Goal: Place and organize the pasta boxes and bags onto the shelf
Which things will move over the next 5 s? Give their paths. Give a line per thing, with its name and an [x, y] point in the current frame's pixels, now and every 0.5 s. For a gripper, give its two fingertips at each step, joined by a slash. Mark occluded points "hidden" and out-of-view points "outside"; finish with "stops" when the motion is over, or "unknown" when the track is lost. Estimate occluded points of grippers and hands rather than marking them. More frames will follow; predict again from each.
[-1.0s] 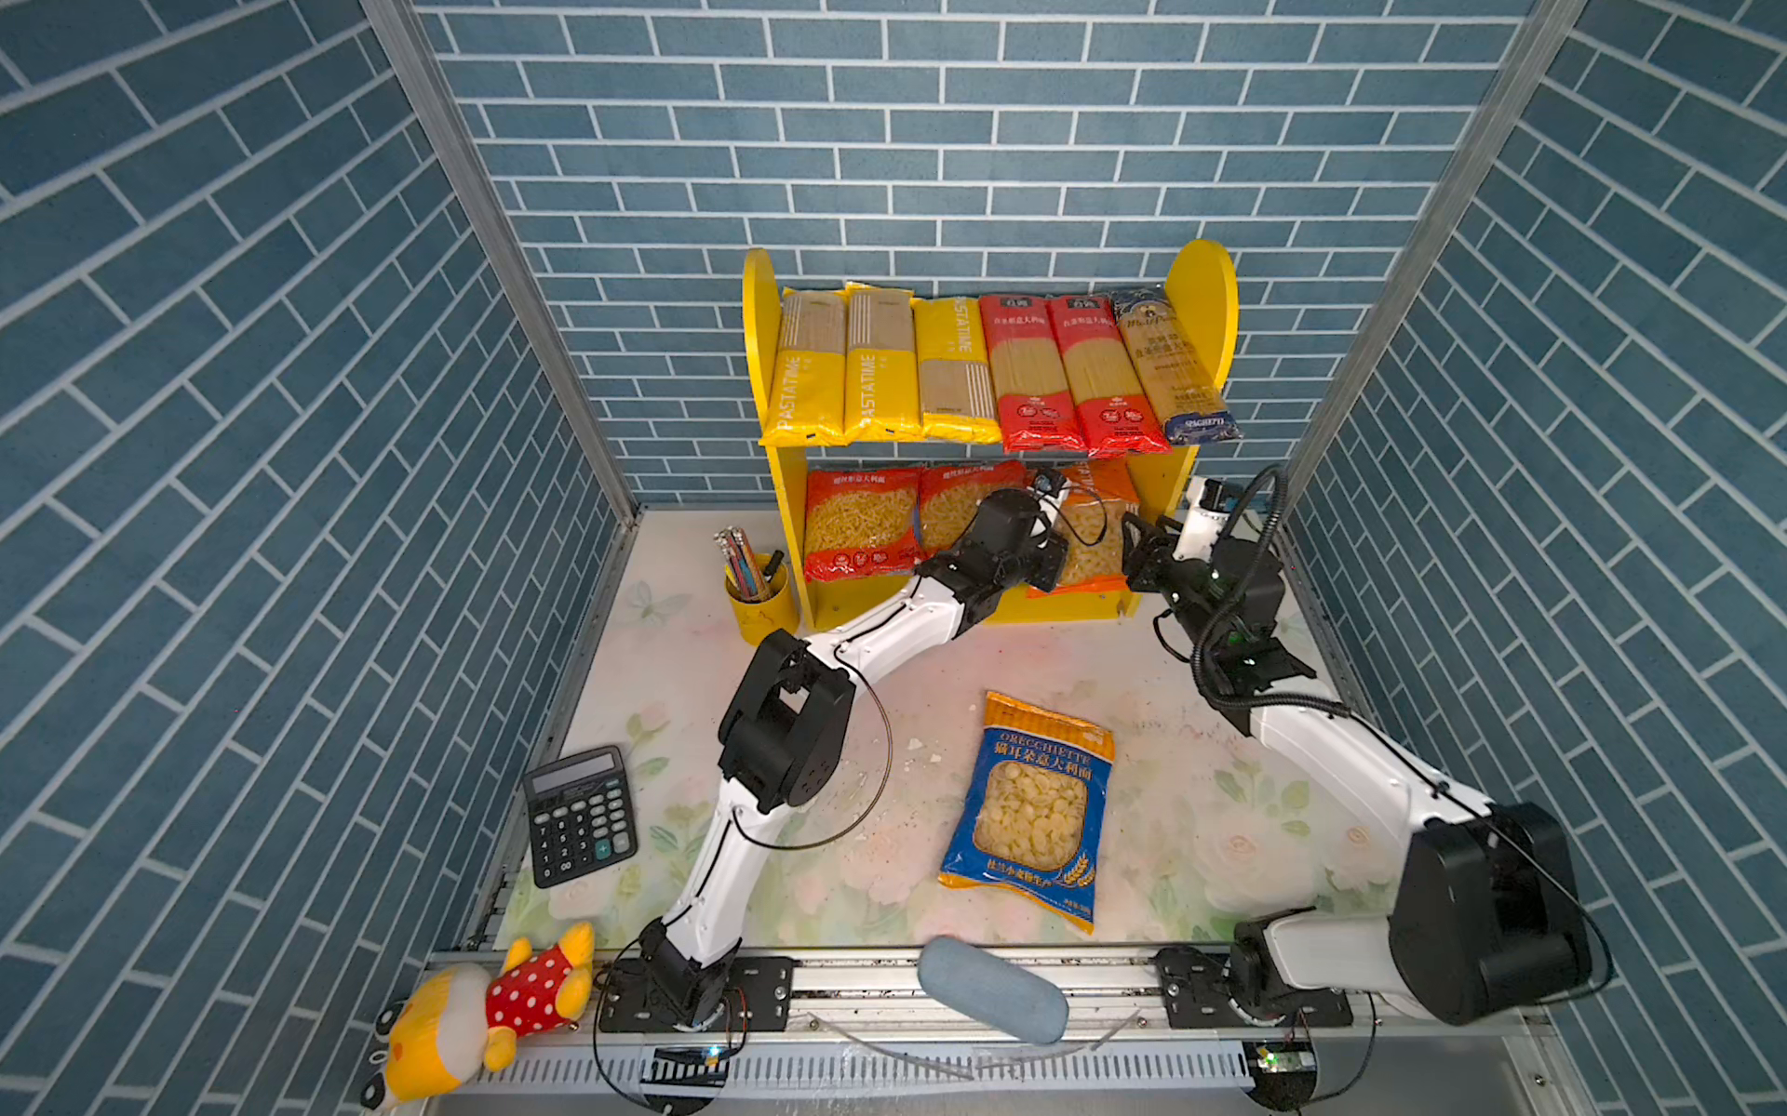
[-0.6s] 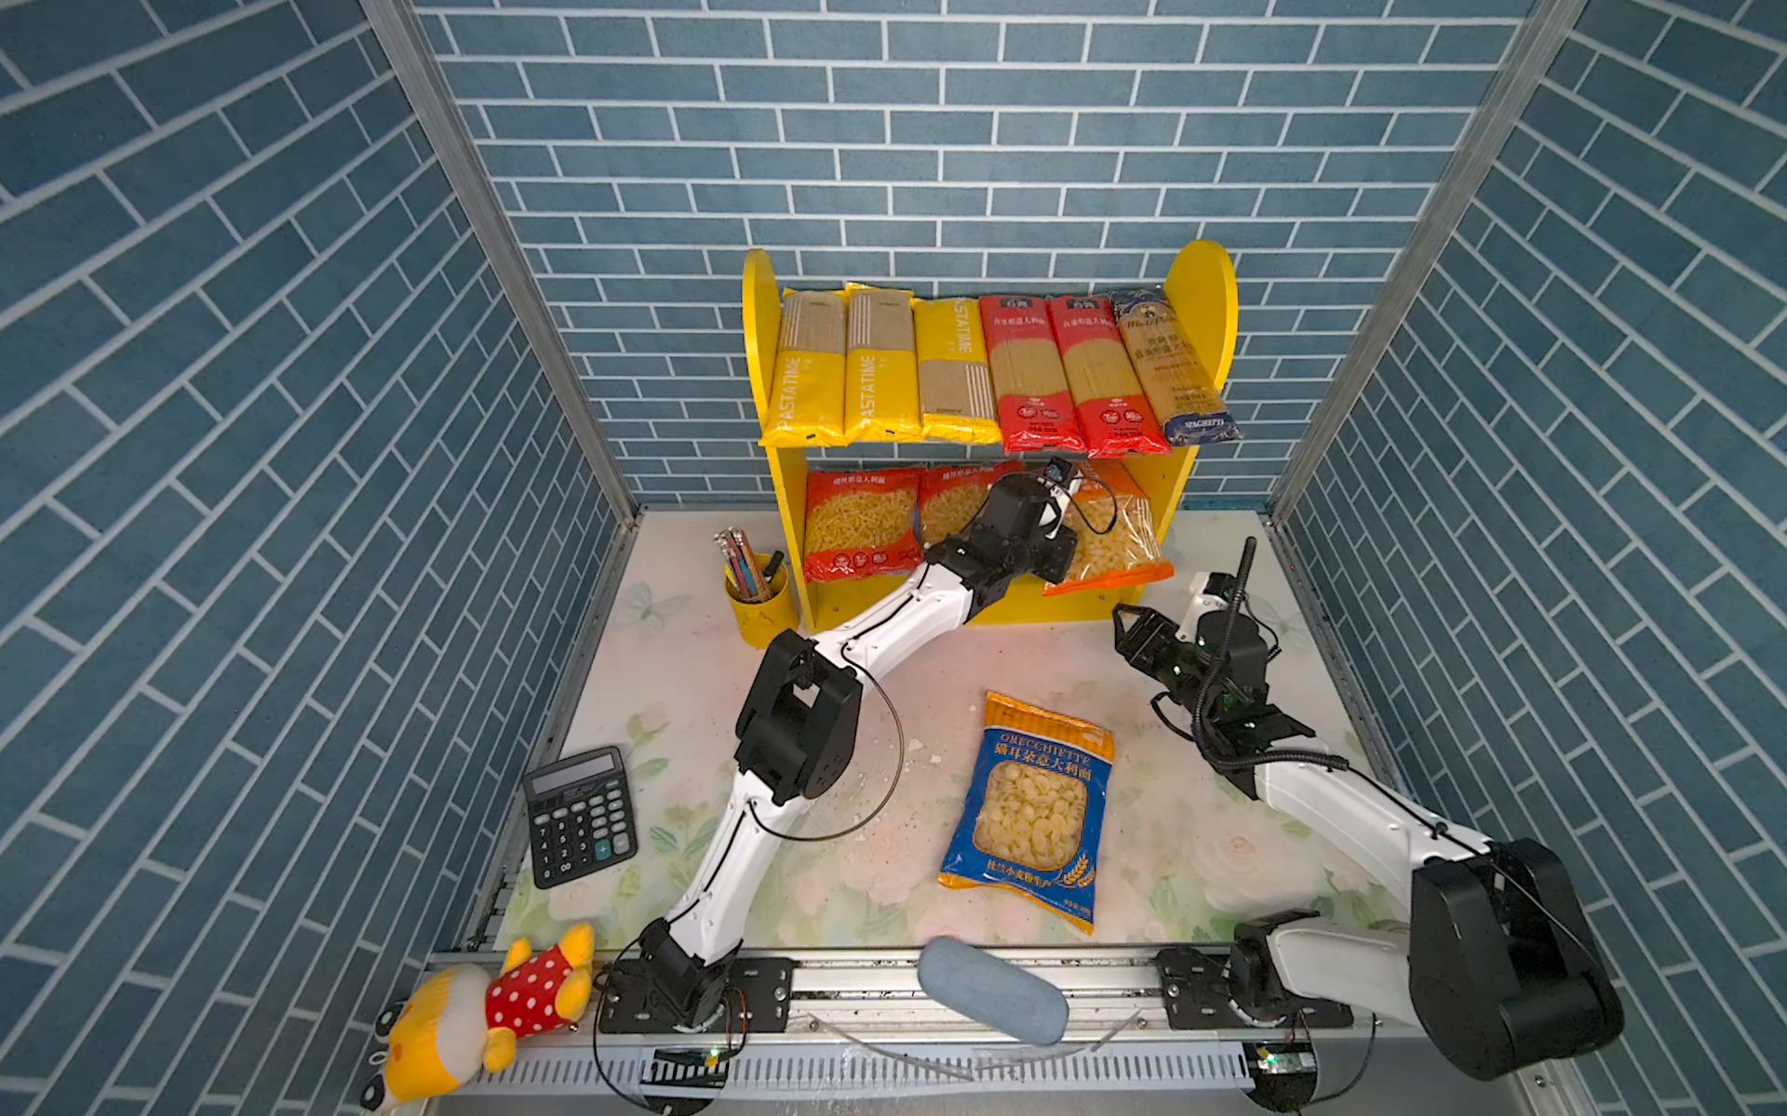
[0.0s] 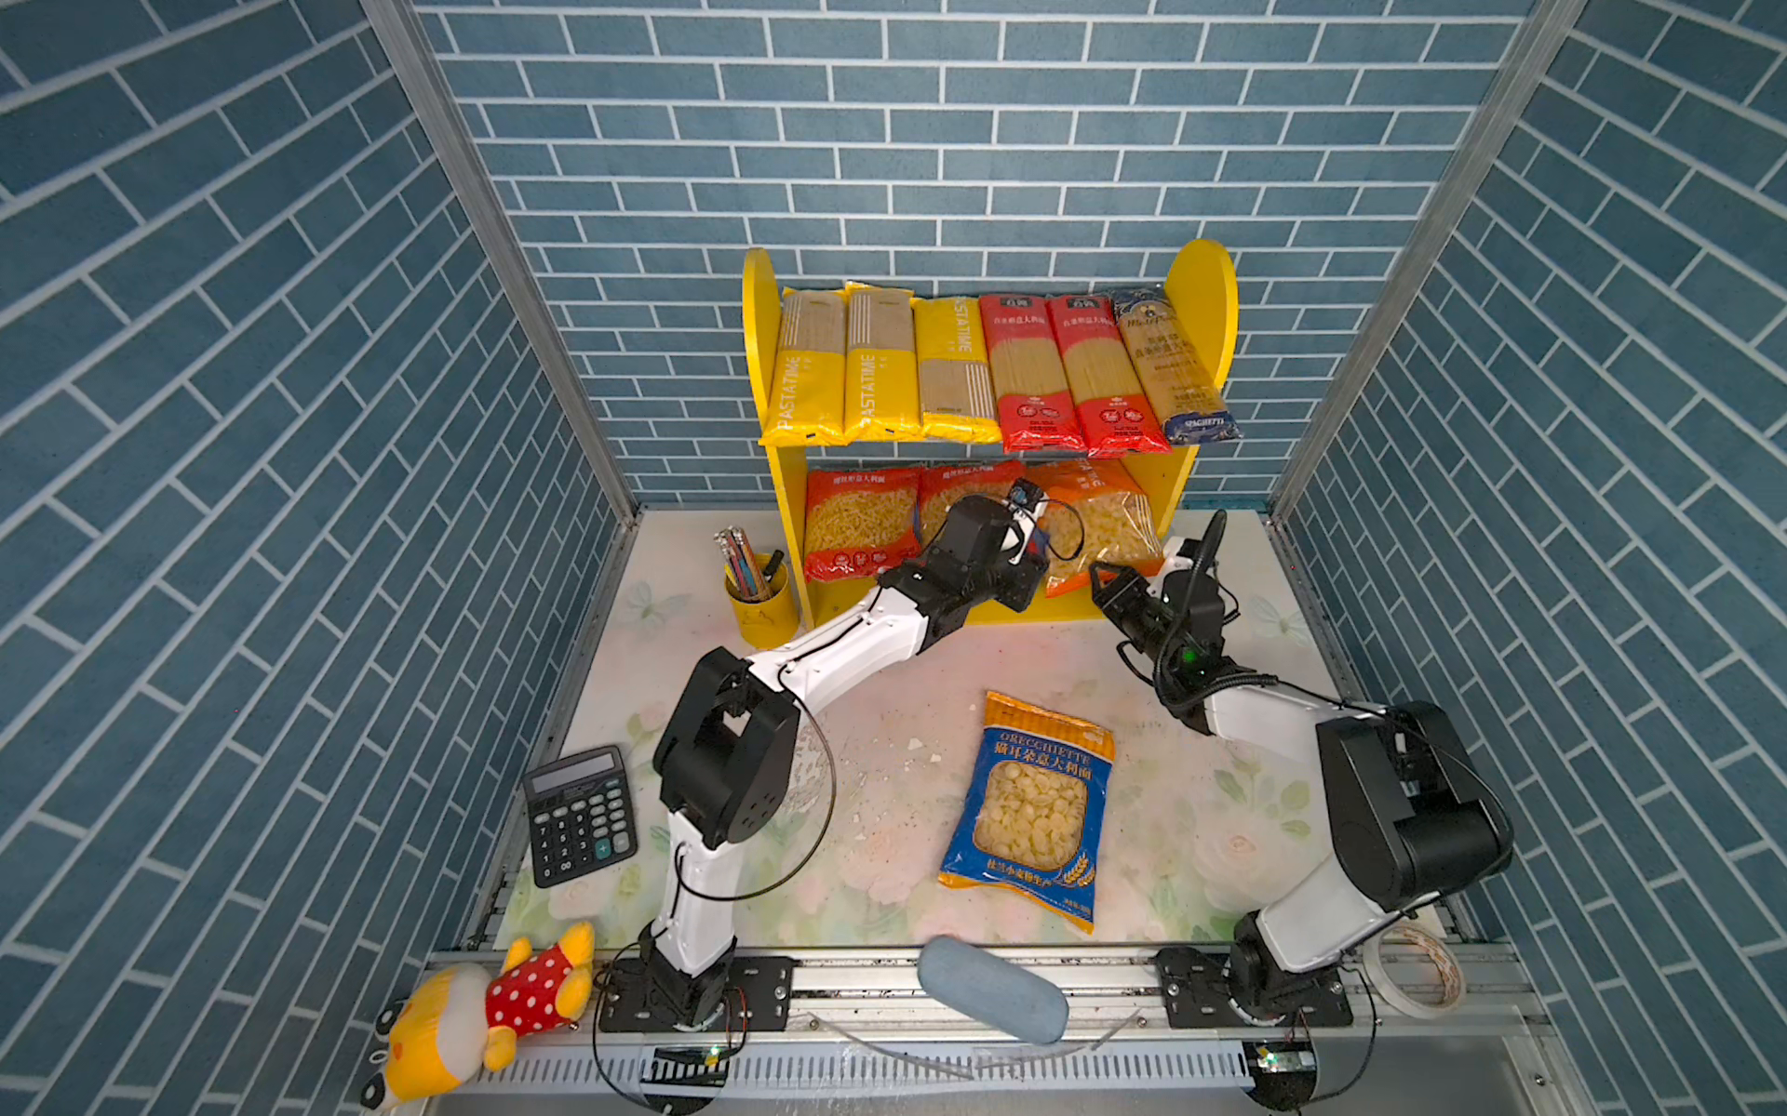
blue pasta bag: [1030, 809] [1030, 809] [1030, 809] [1030, 809] [1030, 809] [1030, 809] [1030, 809] [1025, 799] [1005, 757] [989, 692] [983, 654]
robot's left gripper: [1018, 549]/[1047, 564] [988, 589]/[1019, 602] [954, 611]/[991, 625] [918, 688]/[956, 697] [928, 758]/[965, 763] [940, 811]/[978, 816] [958, 831]/[992, 835] [976, 833]/[985, 834] [967, 790]/[971, 791] [939, 711]/[943, 712] [934, 657]/[938, 658]
robot's right gripper: [1092, 565]/[1105, 578] [1093, 534]/[1098, 541] [1107, 548]/[1116, 561] [1100, 642]/[1115, 661] [1113, 755]/[1135, 774] [1097, 791]/[1123, 811] [1084, 803]/[1110, 822] [1082, 795]/[1084, 797] [1064, 750]/[1065, 751] [1030, 658]/[1031, 659] [1026, 603]/[1026, 604]

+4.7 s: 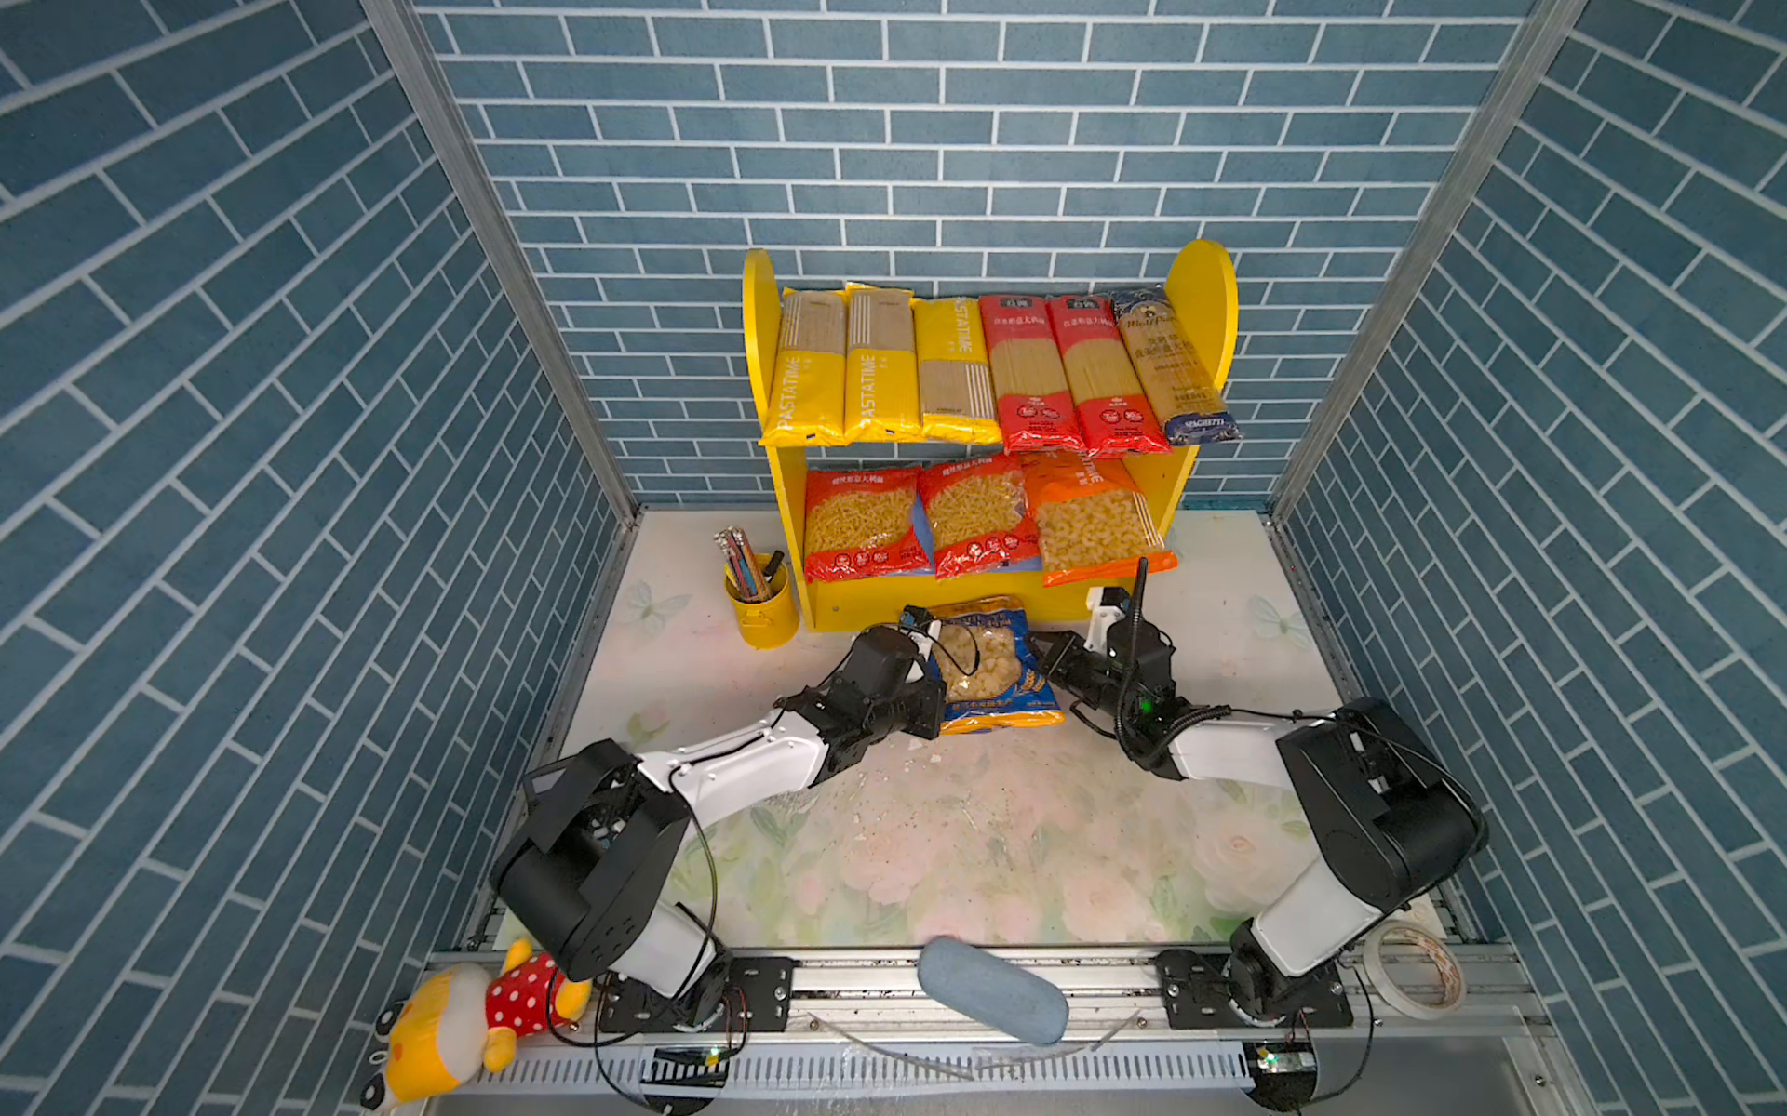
blue pasta bag: [986, 664] [982, 647] [978, 630] [972, 614] [977, 578] stops
robot's left gripper: [939, 688]/[943, 689] [926, 652]/[930, 653] [930, 639]/[934, 639] [936, 638]/[943, 637] [907, 644]/[931, 642] [885, 659]/[910, 657] [857, 668]/[885, 668] [787, 681]/[831, 685] [712, 678]/[777, 674] [668, 691]/[739, 681] [681, 668]/[751, 663]
robot's right gripper: [1029, 635]/[1029, 635] [1020, 601]/[1024, 605] [1017, 674]/[1031, 689] [991, 664]/[998, 673] [997, 603]/[998, 604] [996, 609]/[997, 611] [993, 614]/[1004, 634] [1040, 665]/[1060, 682] [1159, 644]/[1204, 658] [1246, 677]/[1295, 694] [1223, 669]/[1273, 684]

